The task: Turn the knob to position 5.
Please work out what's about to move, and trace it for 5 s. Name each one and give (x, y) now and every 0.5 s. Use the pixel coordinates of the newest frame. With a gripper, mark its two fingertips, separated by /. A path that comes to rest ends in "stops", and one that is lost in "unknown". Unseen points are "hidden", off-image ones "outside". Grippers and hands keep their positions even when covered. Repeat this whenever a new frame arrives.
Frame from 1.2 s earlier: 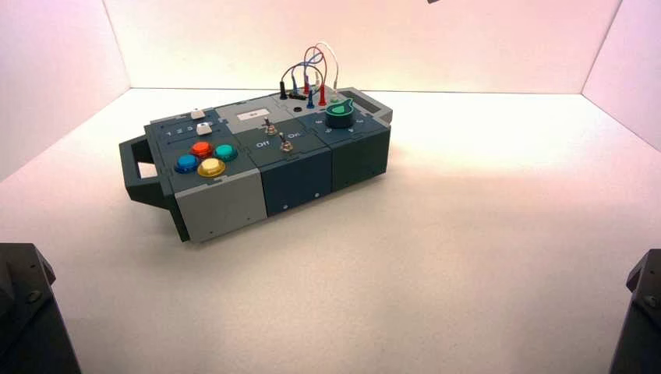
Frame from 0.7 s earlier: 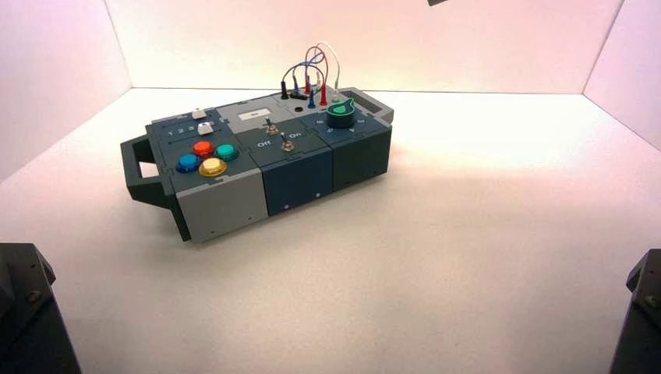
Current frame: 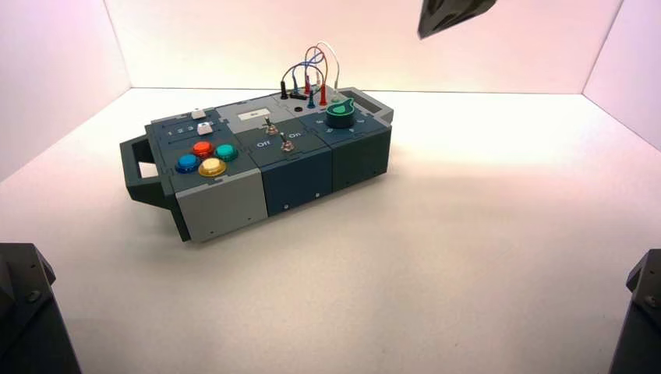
robot's left gripper: outside (88, 4)/(88, 4) outside outside outside outside outside stops
robot's right gripper: (426, 28)/(427, 28) (419, 34)/(419, 34) (388, 46)/(389, 46) (358, 57)/(359, 57) (343, 83)/(343, 83) (341, 89)/(341, 89) (354, 94)/(355, 94) (357, 99)/(357, 99) (363, 106)/(363, 106) (368, 110)/(368, 109) (361, 108)/(361, 108)

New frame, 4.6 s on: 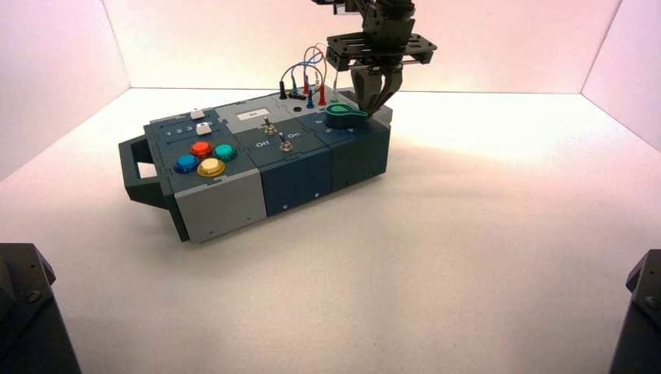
robot's right gripper: (366, 109)/(367, 109) (361, 106)/(361, 106) (366, 112)/(366, 112) (364, 114)/(364, 114) (358, 117)/(358, 117) (350, 119)/(350, 119) (345, 123)/(345, 123) (345, 123)/(345, 123) (344, 121)/(344, 121) stops

